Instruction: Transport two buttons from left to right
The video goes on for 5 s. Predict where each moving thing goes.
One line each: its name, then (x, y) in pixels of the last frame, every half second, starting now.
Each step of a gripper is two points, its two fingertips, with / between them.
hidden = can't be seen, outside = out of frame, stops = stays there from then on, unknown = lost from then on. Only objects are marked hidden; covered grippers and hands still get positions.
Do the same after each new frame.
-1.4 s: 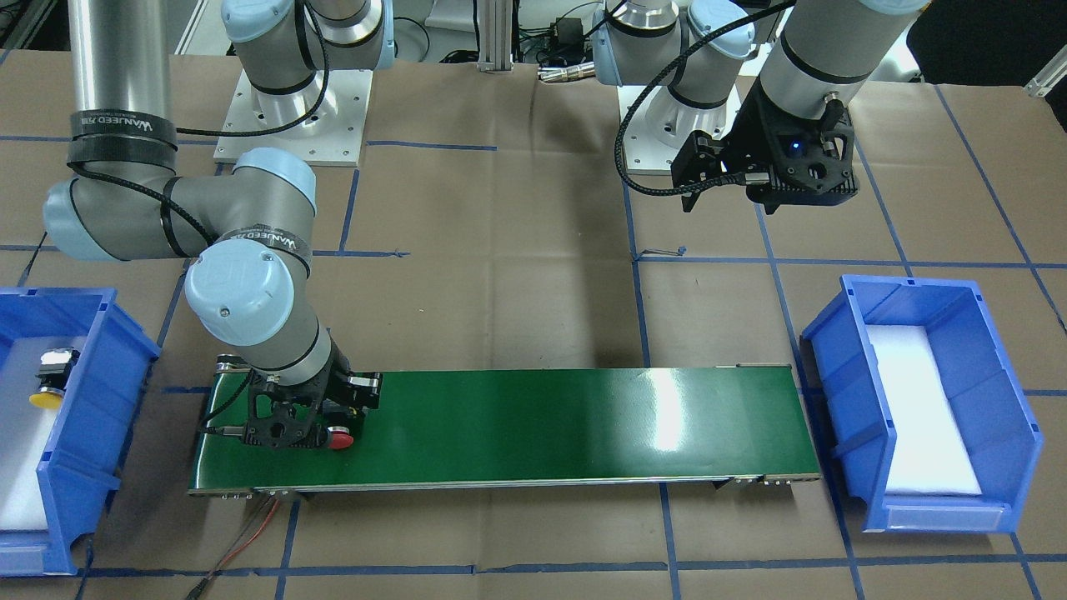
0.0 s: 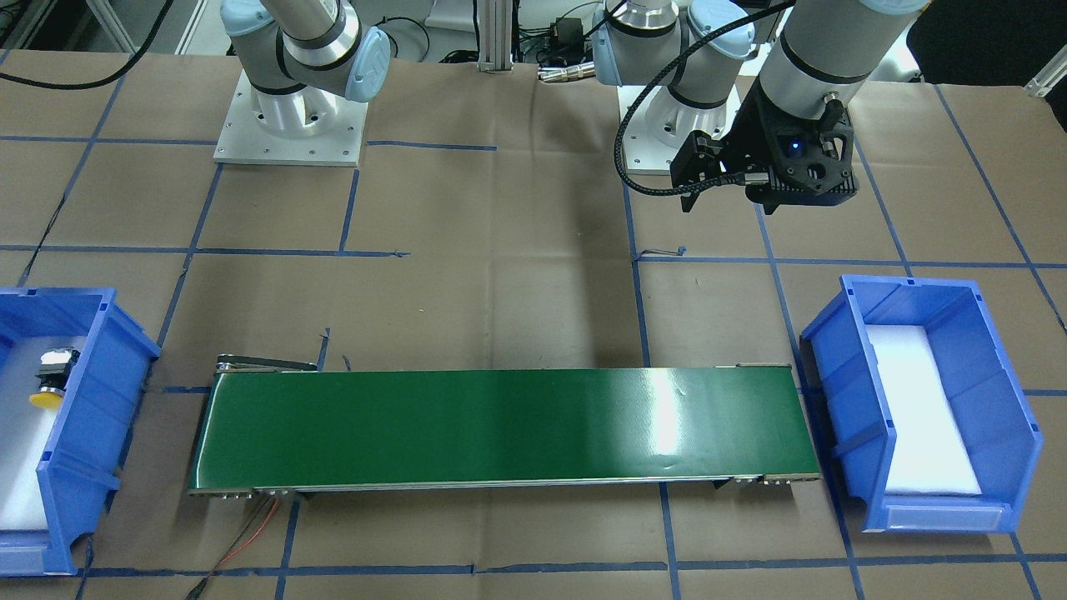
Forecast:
robot's right gripper: outside outside (23, 449)/outside (47, 447)/(13, 450) (51, 442)/outside outside (54, 353)/outside (230, 289)/(141, 281) (320, 238)/(235, 234) (329, 214)/(248, 210) (328, 206)/(246, 203)

